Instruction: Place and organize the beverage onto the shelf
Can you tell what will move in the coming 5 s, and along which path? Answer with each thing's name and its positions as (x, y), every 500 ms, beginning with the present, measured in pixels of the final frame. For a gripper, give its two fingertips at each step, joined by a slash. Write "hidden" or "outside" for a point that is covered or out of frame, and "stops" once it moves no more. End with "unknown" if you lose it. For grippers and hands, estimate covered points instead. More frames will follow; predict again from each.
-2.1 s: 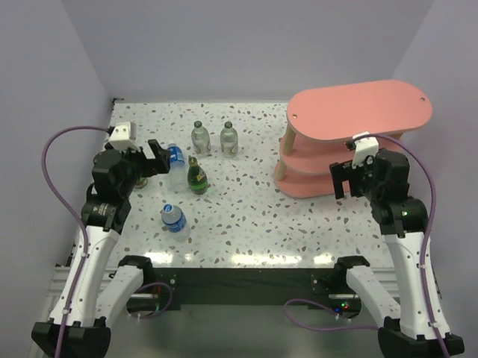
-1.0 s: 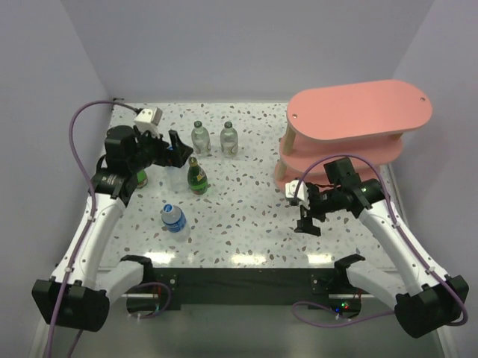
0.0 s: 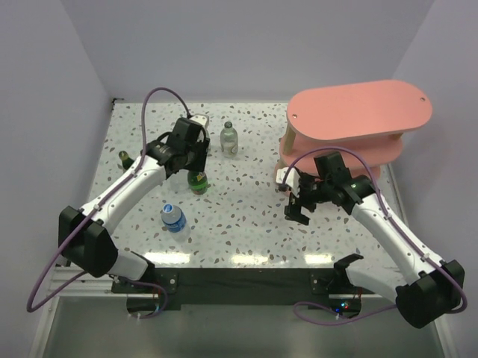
green glass bottle: (196, 177) (200, 180) (219, 180) (229, 175) (232, 174) (242, 169) (283, 132) (353, 83) (406, 74) (412, 68) (411, 65)
robot's left gripper: (189, 161)/(202, 164) (194, 164)/(202, 165) (209, 161)/(217, 162) (218, 153)/(226, 155) (212, 147)/(226, 149) (203, 125)/(225, 132) (168, 122)/(196, 129) (171, 130)/(200, 136) (172, 135)/(200, 141) stops
robot's right gripper: (285, 218)/(288, 191) (270, 215)/(272, 188) (230, 197)/(241, 173) (222, 187)/(235, 169) (221, 188)/(228, 170) (231, 196)/(235, 178) (263, 151)/(271, 128) (329, 91)/(351, 81) (387, 77)/(411, 80) (392, 69)/(416, 71) (390, 70)/(415, 70)

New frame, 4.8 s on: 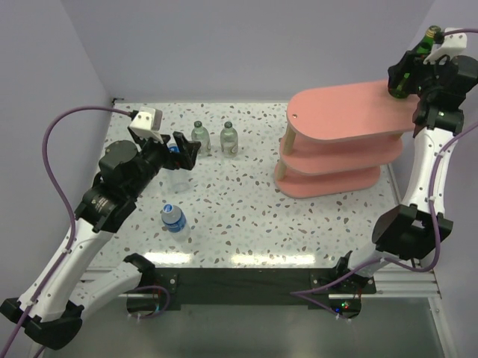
robot's left gripper: (171, 136)/(199, 142) (171, 136)/(199, 142) (171, 136)/(199, 142) (170, 136)/(199, 142) (171, 132)/(200, 140) (165, 131)/(195, 136) (128, 149)/(161, 142) (101, 165)/(126, 152) (118, 164)/(132, 157) (119, 163)/(131, 158) (122, 159)/(130, 157)
robot's right gripper: (391, 69)/(416, 69) (389, 71)/(414, 71) (388, 71)/(418, 71) (392, 73)/(427, 74) (395, 86)/(434, 88) (344, 147)/(368, 123) (282, 192)/(281, 159) (251, 203)/(248, 173) (249, 205)/(249, 176) stops

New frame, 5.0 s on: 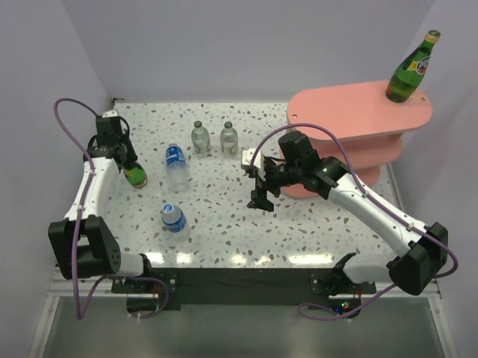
green glass bottle: (133, 172) (149, 172) (172, 162) (193, 160) (206, 155) (216, 160) (216, 162) (217, 162) (217, 162) (217, 164) (219, 168)
robot's left gripper: (122, 159)/(130, 157) (139, 160)/(148, 159) (159, 149)/(167, 149) (181, 145)/(189, 145) (188, 139)/(196, 139) (198, 142)/(205, 141) (198, 143)/(205, 142) (199, 142)/(206, 142) (199, 143)/(205, 142) (199, 143)/(206, 142) (191, 143)/(210, 141)
robot's right gripper: (248, 206)/(249, 178) (247, 208)/(246, 180) (236, 206)/(235, 178) (205, 189)/(212, 162) (204, 172)/(217, 147) (206, 169)/(219, 145) (210, 176)/(221, 154) (207, 171)/(216, 153) (206, 173)/(216, 153) (207, 174)/(215, 156) (208, 180)/(214, 161)

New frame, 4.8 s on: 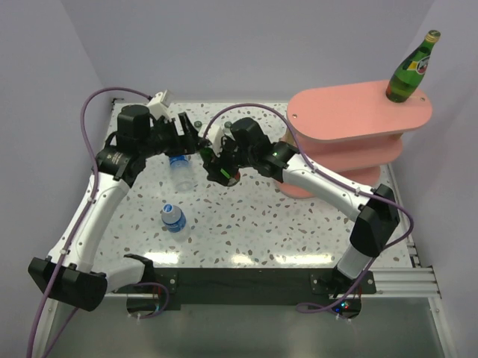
green glass bottle: (219, 166) (225, 171) (255, 166) (297, 151) (348, 124) (382, 107) (411, 97) (419, 92) stops
robot's left gripper: (193, 144)/(210, 141) (182, 132)/(203, 130) (166, 119)/(191, 119) (154, 129)/(182, 129) (155, 131)/(183, 131) (157, 134)/(184, 135) stops
robot's right gripper: (208, 178)/(215, 160) (214, 192)/(218, 174) (232, 195)/(235, 176) (286, 160)/(297, 138) (326, 130)/(347, 114) (363, 107)/(390, 103) (397, 95)/(425, 99) (406, 88)/(434, 93) stops

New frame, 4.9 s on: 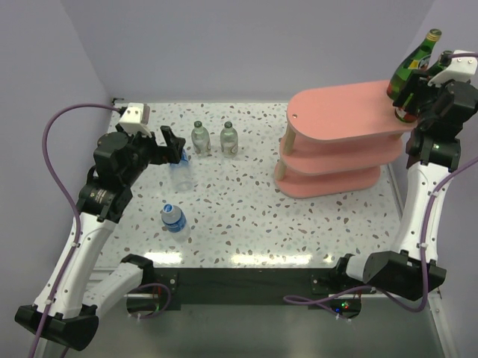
robot's left gripper: (155, 136)/(184, 139) (155, 136)/(183, 139) (155, 136)/(183, 139) (155, 136)/(183, 139) (154, 136)/(183, 139) (155, 132)/(184, 136) (165, 125)/(192, 131) (186, 131)/(203, 136) (197, 130)/(216, 137) (210, 125)/(229, 135) (217, 122)/(234, 131)
robot's right gripper: (405, 86)/(432, 90) (404, 86)/(432, 91) (402, 86)/(436, 92) (403, 87)/(441, 92) (408, 89)/(449, 93) (414, 98)/(461, 102) (356, 151)/(359, 148) (306, 211)/(306, 209) (299, 221)/(300, 209) stops

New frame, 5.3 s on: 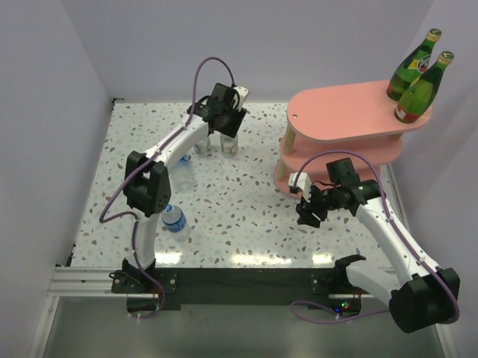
small clear glass bottle: (229, 140) (229, 144) (225, 168) (227, 183) (232, 187) (240, 187) (239, 188) (241, 193) (251, 188) (292, 129) (314, 100)
robot's left gripper: (224, 126)/(235, 132) (228, 127)/(235, 130) (220, 154)/(227, 156) (218, 170)/(225, 171) (222, 172)/(229, 172) (226, 171)/(232, 171) (216, 168)/(232, 167) (200, 153)/(219, 152) (186, 144)/(207, 144) (182, 142)/(203, 142) (182, 145)/(203, 146)
robot's right gripper: (297, 222)/(300, 208) (297, 223)/(300, 208) (291, 227)/(291, 211) (267, 233)/(263, 207) (234, 205)/(244, 181) (230, 194)/(241, 178) (230, 199)/(238, 183) (237, 221)/(239, 203) (249, 205)/(248, 183) (280, 137)/(292, 114) (315, 95)/(337, 84)

